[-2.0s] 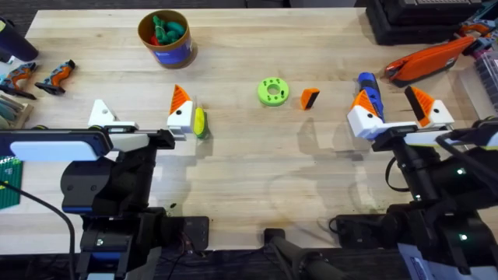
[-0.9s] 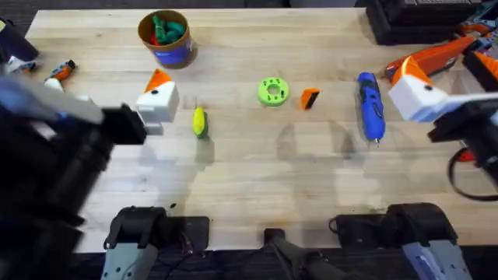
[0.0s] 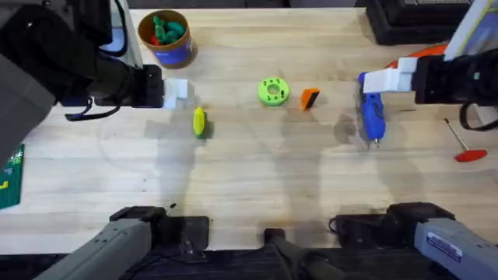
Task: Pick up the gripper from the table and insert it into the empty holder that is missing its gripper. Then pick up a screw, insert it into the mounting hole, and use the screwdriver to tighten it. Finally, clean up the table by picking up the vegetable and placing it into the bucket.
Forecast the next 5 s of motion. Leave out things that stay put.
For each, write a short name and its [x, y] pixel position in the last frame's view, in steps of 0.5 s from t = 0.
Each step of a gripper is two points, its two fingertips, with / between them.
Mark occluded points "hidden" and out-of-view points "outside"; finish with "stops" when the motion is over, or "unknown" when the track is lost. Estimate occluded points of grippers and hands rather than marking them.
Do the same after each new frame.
left gripper: [109, 96]/[187, 96] [118, 99]/[192, 100] [149, 107]/[212, 116] [156, 112]/[213, 122] [166, 115]/[211, 127] [178, 109]/[200, 121] [166, 85]/[190, 97] [156, 76]/[180, 80] [114, 75]/[196, 76] [105, 79]/[201, 79] [105, 59]/[201, 53]

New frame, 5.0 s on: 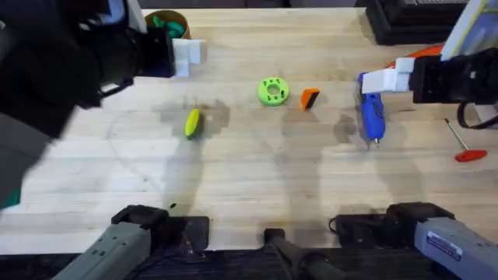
left gripper: [105, 59]/[201, 53] [87, 72]/[181, 62] [111, 83]/[191, 80] [143, 93]/[214, 105] [182, 101]/[244, 137] [205, 113]/[255, 169] [209, 115]/[256, 173] stops
right gripper: [369, 84]/[426, 82] [369, 84]/[426, 82] [369, 84]/[426, 82] [369, 84]/[426, 82] [369, 84]/[426, 82] [369, 84]/[426, 82] [369, 84]/[426, 82] [369, 84]/[426, 82] [368, 84]/[426, 83] [360, 87]/[417, 84] [337, 93]/[387, 85]

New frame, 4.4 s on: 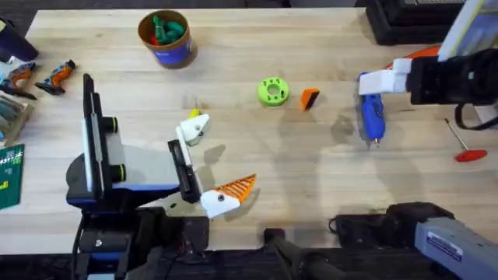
orange gripper finger with black pad: [310, 98] [310, 98] [310, 98] [310, 98] [310, 98] [310, 98] [310, 99] [312, 102] [312, 90] [290, 67] [260, 89]
right gripper: [365, 86]/[423, 84] [342, 92]/[393, 85] [319, 97]/[363, 86] [300, 101]/[338, 87] [300, 102]/[333, 90] [300, 102]/[328, 93] [301, 102]/[323, 95] [307, 102]/[320, 99] [309, 90]/[316, 91] [287, 67]/[292, 71] [261, 87]/[263, 93]

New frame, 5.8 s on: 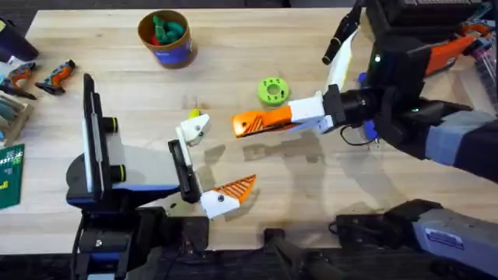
orange gripper finger with black pad: [253, 123] [251, 111] [242, 123] [232, 130] [226, 132] [223, 132] [220, 132] [217, 132] [211, 129] stops
right gripper: [254, 120]/[258, 129] [253, 108]/[258, 117] [244, 119]/[249, 129] [235, 126]/[240, 136] [229, 128]/[235, 138] [226, 128]/[232, 138] [223, 128]/[230, 138] [220, 127]/[227, 138] [214, 123]/[221, 134] [211, 122]/[220, 134] [210, 116]/[223, 132]

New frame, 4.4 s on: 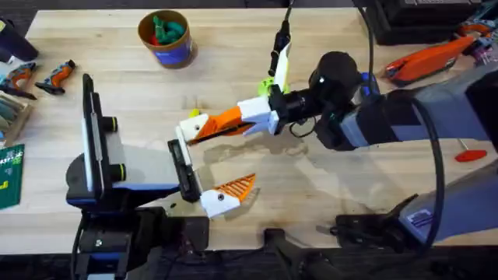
right gripper: [212, 123]/[219, 134] [210, 117]/[222, 132] [214, 109]/[229, 128] [242, 89]/[255, 113] [288, 82]/[318, 87] [282, 88]/[315, 80] [276, 92]/[305, 80] [275, 95]/[296, 85] [276, 97]/[290, 90] [278, 95]/[287, 91] [280, 94]/[284, 92]

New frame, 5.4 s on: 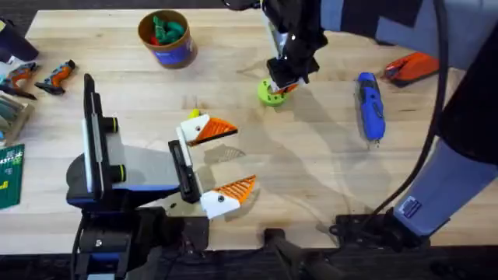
small black screw: [282, 93] [284, 52] hidden hidden hidden hidden hidden hidden hidden hidden hidden
right gripper: [280, 93]/[284, 91] [282, 51]/[286, 48] [236, 60]/[240, 60] [209, 101]/[214, 102] [201, 124]/[206, 125] [198, 127]/[203, 128] stops

